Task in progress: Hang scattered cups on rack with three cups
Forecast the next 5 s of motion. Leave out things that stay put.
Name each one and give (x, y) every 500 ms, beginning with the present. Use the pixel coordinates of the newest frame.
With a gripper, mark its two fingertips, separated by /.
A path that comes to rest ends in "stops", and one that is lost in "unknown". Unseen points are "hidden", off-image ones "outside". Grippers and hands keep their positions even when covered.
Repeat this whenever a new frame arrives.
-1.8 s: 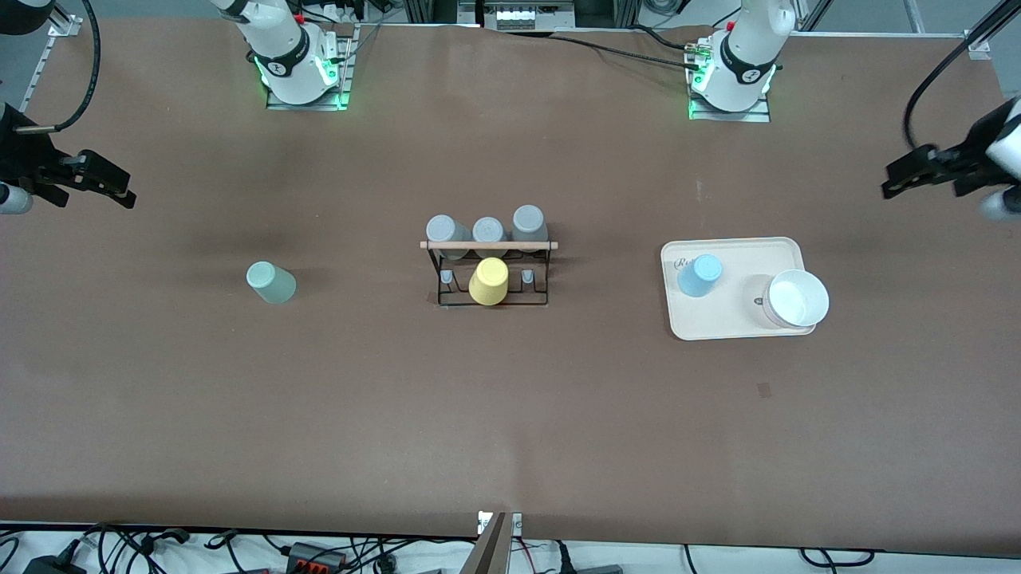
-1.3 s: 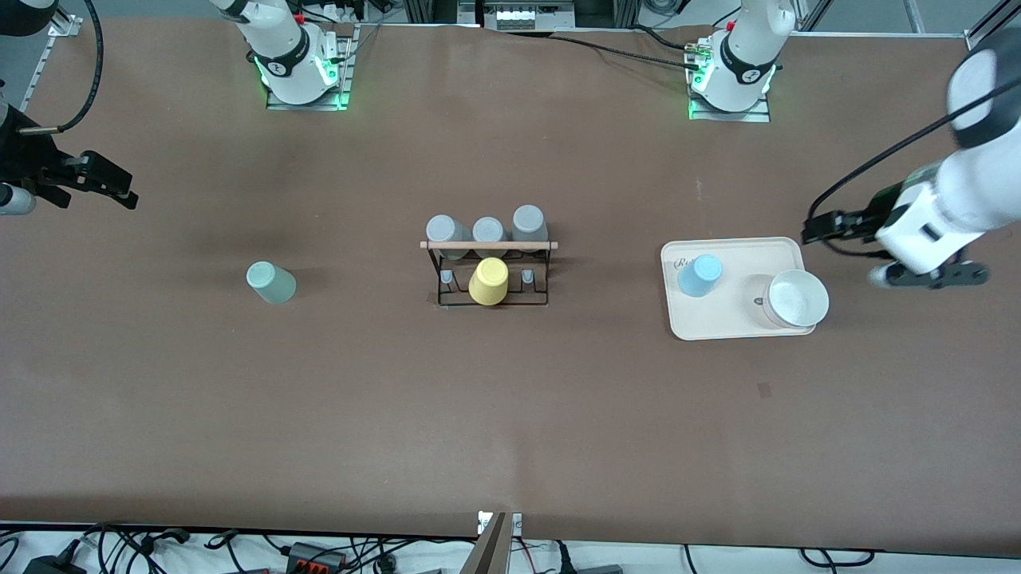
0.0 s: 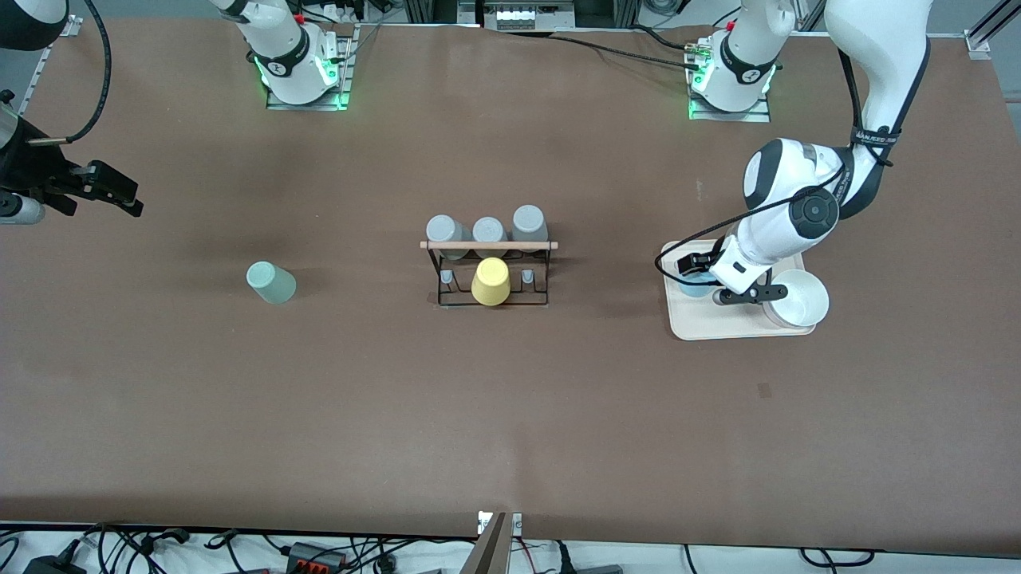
light blue cup: (699, 274) (699, 279) (699, 284) (653, 282) (595, 277) (538, 273) (533, 277) stops
robot's left gripper: (685, 272)/(724, 268) (689, 272)/(716, 269) (697, 283)/(727, 278) (620, 281)/(650, 270) (551, 269)/(580, 255) (527, 262)/(555, 248) (519, 266)/(547, 252) (515, 276)/(542, 263) (511, 282)/(550, 262) (607, 323)/(647, 293) (718, 320)/(763, 291)
robot's right gripper: (76, 211)/(137, 212) (77, 212)/(138, 213) (72, 210)/(136, 211) (76, 205)/(139, 206) (77, 205)/(140, 205) (77, 205)/(140, 205) (77, 204)/(140, 205) (77, 204)/(140, 205) (77, 205)/(140, 206) (85, 209)/(147, 209) (154, 240)/(208, 238)

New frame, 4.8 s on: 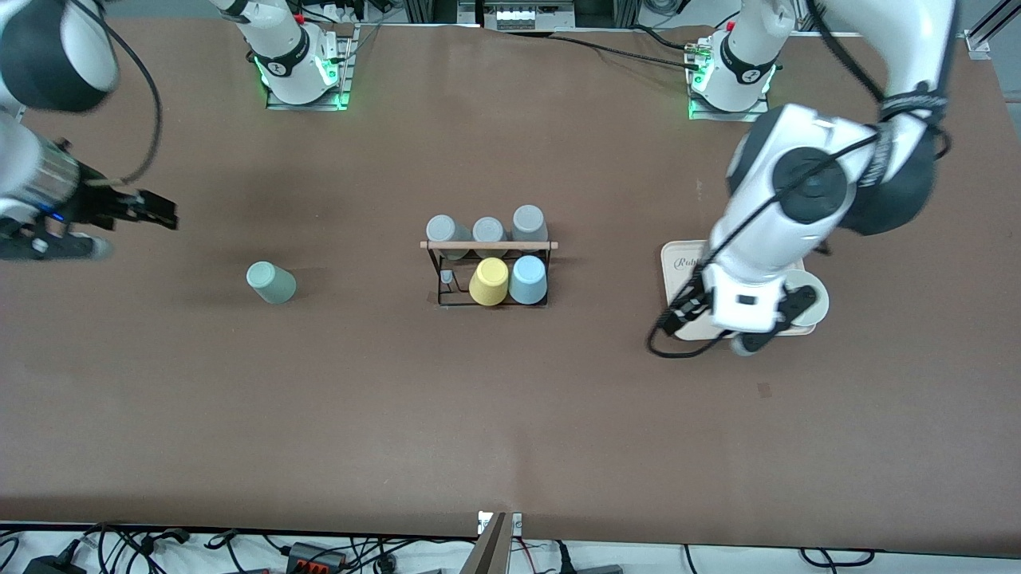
pale green cup: (271, 282) (271, 282) (271, 282) (271, 282) (271, 282) (272, 288) (294, 293) (357, 287) (419, 282) (449, 279) (450, 279)
robot's left gripper: (670, 327)/(711, 295) (791, 292)/(846, 271) (871, 199)/(937, 196) (880, 180)/(947, 180) (905, 153)/(977, 152) (903, 166)/(974, 165) (900, 172)/(970, 171) (900, 175)/(970, 174) stops
robot's right gripper: (115, 225)/(173, 224) (186, 255)/(237, 251) (213, 279)/(259, 275) (234, 283)/(277, 280) (243, 281)/(284, 279) (248, 277)/(277, 276) (274, 284)/(308, 284) (376, 268)/(410, 273) (416, 264)/(449, 272) (428, 262)/(460, 271) (430, 267)/(460, 277)

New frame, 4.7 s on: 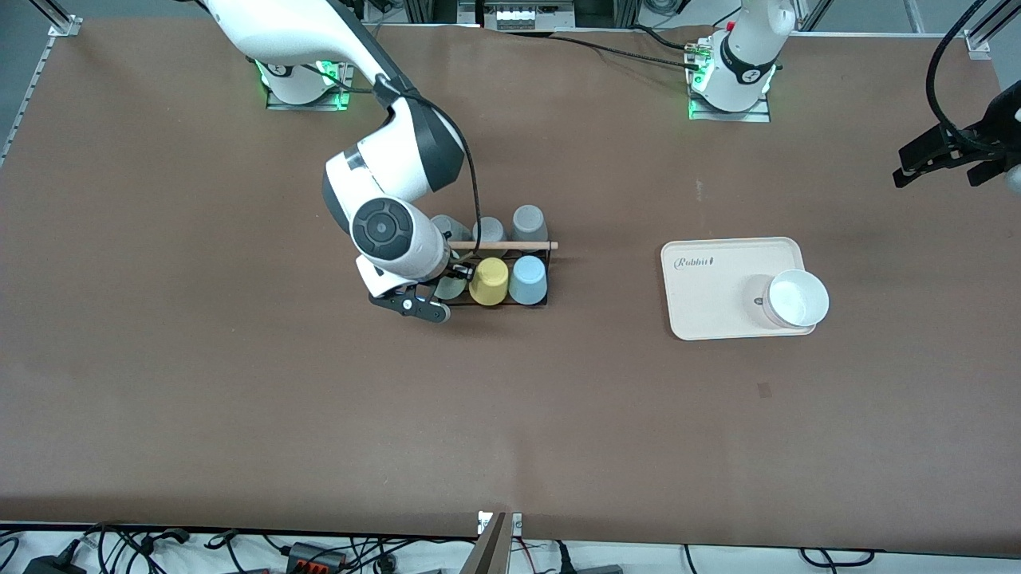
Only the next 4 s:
robot's right gripper: (429, 265)/(460, 274) (430, 269)/(461, 279) (405, 280)/(450, 297) (277, 298)/(328, 315) (142, 303)/(200, 313) (48, 285)/(113, 289) (67, 258)/(131, 262) (80, 219)/(142, 223) (80, 214)/(143, 216)

